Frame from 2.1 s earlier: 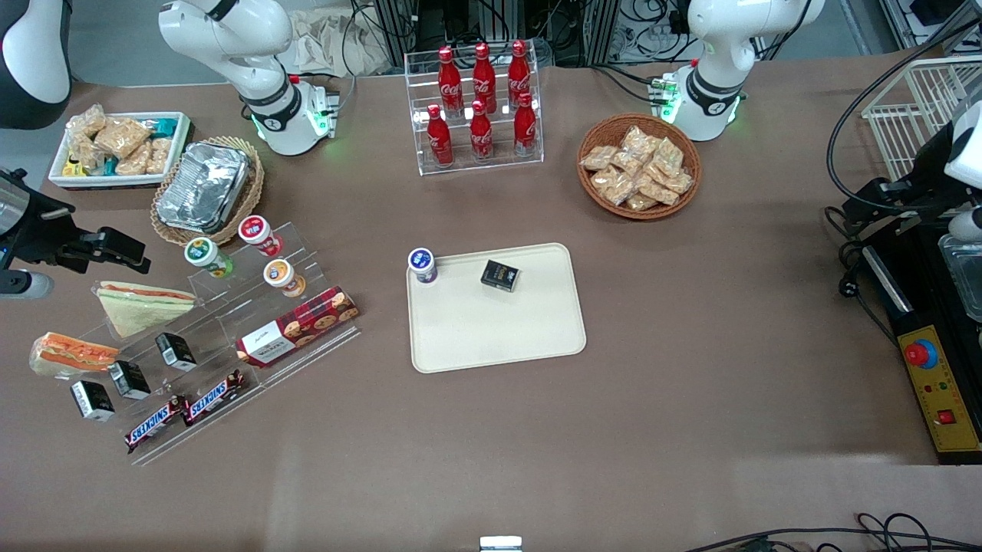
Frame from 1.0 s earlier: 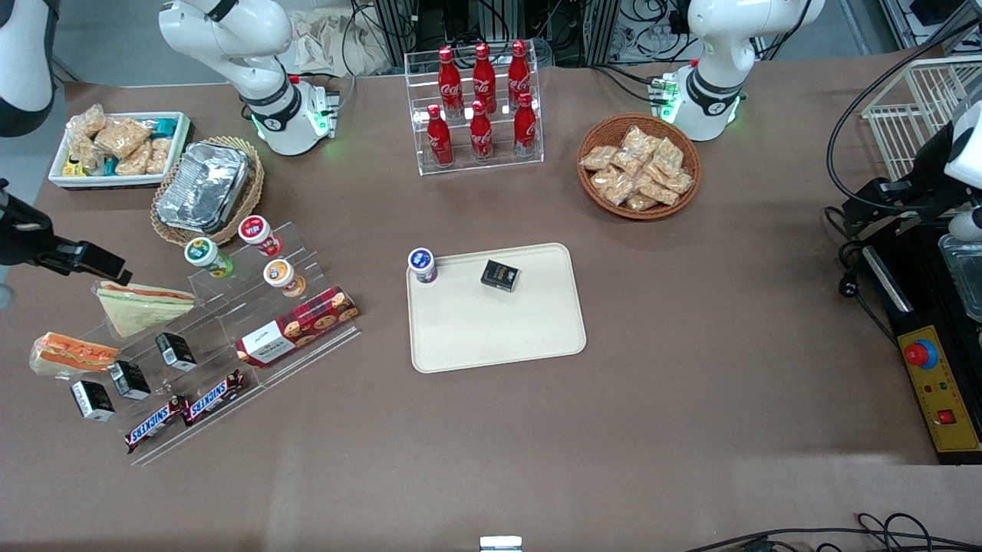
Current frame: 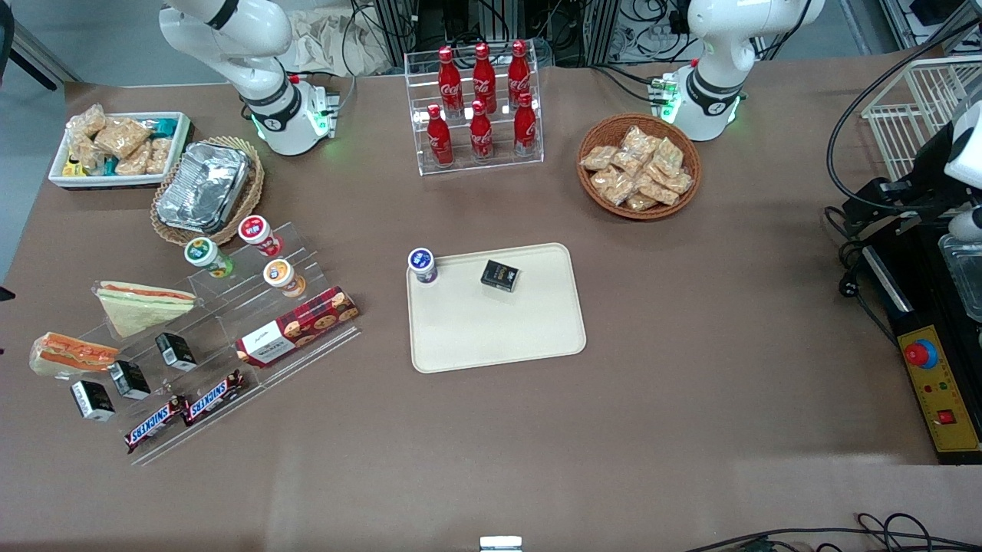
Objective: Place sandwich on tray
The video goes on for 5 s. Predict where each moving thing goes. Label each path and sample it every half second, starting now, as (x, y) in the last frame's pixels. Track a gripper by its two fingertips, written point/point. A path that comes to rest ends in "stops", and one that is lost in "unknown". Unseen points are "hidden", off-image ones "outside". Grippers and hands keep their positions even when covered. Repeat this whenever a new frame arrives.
wrapped sandwich with orange filling: (72, 356) (72, 356) (72, 356) (74, 357) (76, 359) (63, 374) (45, 371) (108, 363) (181, 355) (275, 343) (365, 339)
gripper: (10, 303)/outside (26, 322)/outside (44, 331)/(19, 378) (63, 338)/(41, 383) (75, 350)/(63, 376) (46, 378)/(40, 388) (32, 377)/(28, 388) (126, 354)/(131, 361) (190, 342)/(200, 342) (262, 329)/(272, 322) (362, 330)/(369, 321)

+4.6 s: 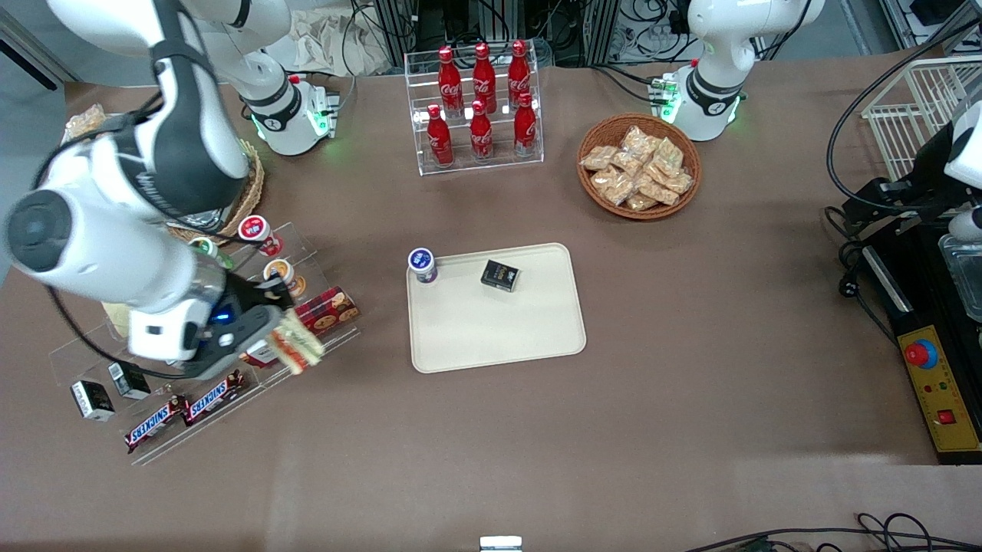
wrapped sandwich with orange filling: (293, 340) (380, 338) (437, 339) (462, 340) (482, 342) (483, 345) (480, 342) (477, 339) (476, 332) stops
gripper: (279, 327)/(288, 320) (382, 329)/(388, 320) (417, 346)/(419, 337) (469, 342)/(469, 333) (477, 350)/(476, 342) (482, 363)/(482, 338) (490, 359)/(487, 323) (487, 354)/(485, 319) (485, 346)/(485, 310) (473, 336)/(482, 296) (350, 380)/(383, 337)

